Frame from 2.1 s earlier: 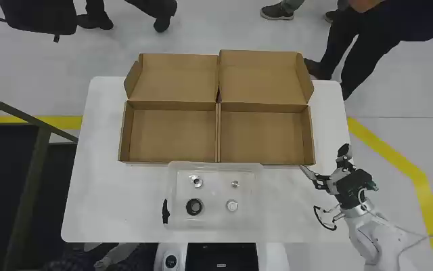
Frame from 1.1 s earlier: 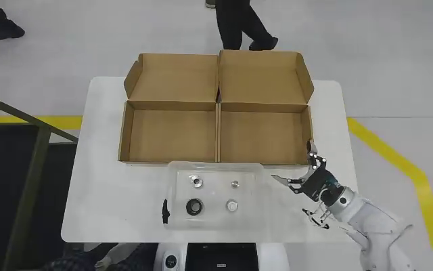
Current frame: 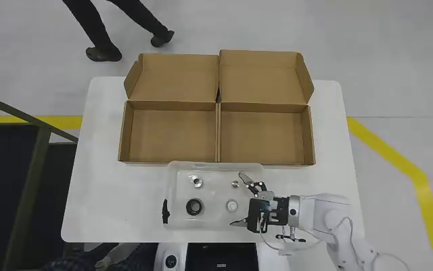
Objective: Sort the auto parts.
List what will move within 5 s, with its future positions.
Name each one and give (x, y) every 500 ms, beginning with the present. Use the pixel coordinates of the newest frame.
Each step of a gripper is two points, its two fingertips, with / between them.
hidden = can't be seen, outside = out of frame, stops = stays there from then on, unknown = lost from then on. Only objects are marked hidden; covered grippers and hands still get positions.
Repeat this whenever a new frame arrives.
white plastic bottle: (232, 205) (232, 205) (232, 205) (227, 204) (229, 203) (235, 203) (234, 204) (231, 198) (226, 173) (244, 144) (254, 136)
robot's right gripper: (231, 225)/(237, 174) (229, 224)/(234, 179) (229, 219)/(232, 187) (228, 209)/(228, 198) (230, 208)/(231, 194) (230, 219)/(232, 187) (228, 211)/(228, 198) (220, 205)/(221, 190) (219, 175)/(224, 159) (245, 140)/(251, 128) (254, 135)/(259, 123)

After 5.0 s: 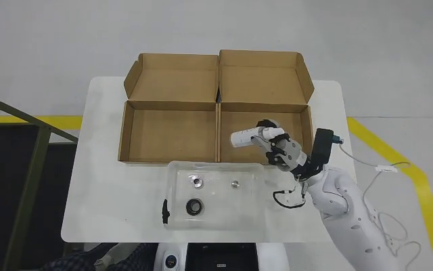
white plastic bottle: (254, 136) (248, 127) (242, 122) (238, 120) stops
robot's right gripper: (254, 135)/(259, 123) (244, 126)/(252, 115) (236, 120)/(245, 111) (230, 118)/(238, 109) (225, 125)/(237, 110) (223, 136)/(248, 103) (227, 159)/(248, 115) (232, 201)/(243, 153) (231, 214)/(238, 166) (232, 214)/(237, 169) (232, 204)/(236, 171)

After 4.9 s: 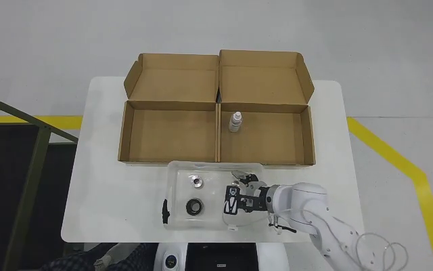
small vial with silver cap: (235, 184) (235, 184) (235, 184) (230, 178) (226, 172) (221, 166) (238, 152) (247, 143) (249, 141) stops
robot's right gripper: (231, 207)/(236, 171) (231, 196)/(235, 175) (232, 187)/(233, 182) (220, 192)/(221, 186) (211, 184)/(213, 178) (221, 168)/(223, 161) (238, 152)/(241, 145) (247, 145)/(250, 138) (245, 141)/(249, 134) stops

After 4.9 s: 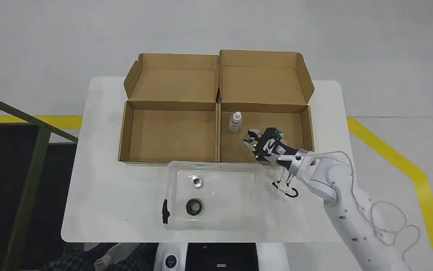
robot's right gripper: (244, 139)/(247, 134) (244, 137)/(246, 132) (246, 134)/(248, 129) (241, 137)/(246, 127) (237, 149)/(255, 112) (227, 168)/(244, 120) (211, 193)/(219, 143) (200, 201)/(202, 164) (199, 194)/(200, 168) (197, 191)/(198, 168) (194, 191)/(196, 169)

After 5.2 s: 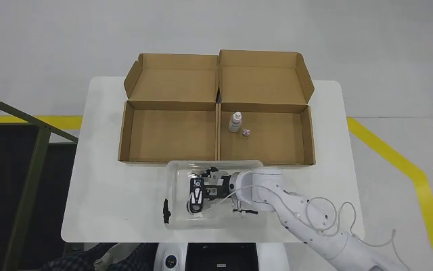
silver metal bushing: hidden hidden hidden (196, 178) (199, 173) (204, 164) (214, 151) (219, 144) (220, 140) (208, 138) (195, 140)
robot's right gripper: (194, 192)/(196, 170) (192, 189)/(194, 170) (192, 186)/(193, 173) (190, 186)/(192, 172) (193, 179)/(196, 164) (198, 169)/(202, 154) (208, 156)/(213, 141) (216, 146)/(222, 133) (214, 143)/(220, 130) (201, 141)/(208, 128) (189, 145)/(195, 132)

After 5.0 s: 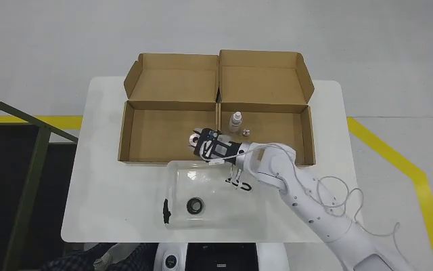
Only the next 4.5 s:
silver metal bushing: (195, 140) hidden hidden hidden hidden hidden (202, 152) stops
robot's right gripper: (189, 145)/(195, 132) (191, 147)/(195, 135) (195, 150)/(198, 138) (194, 155)/(197, 142) (191, 153)/(194, 138) (183, 177)/(184, 156) (189, 201)/(190, 179) (199, 214)/(200, 190) (202, 217)/(202, 193) (195, 219)/(195, 190)

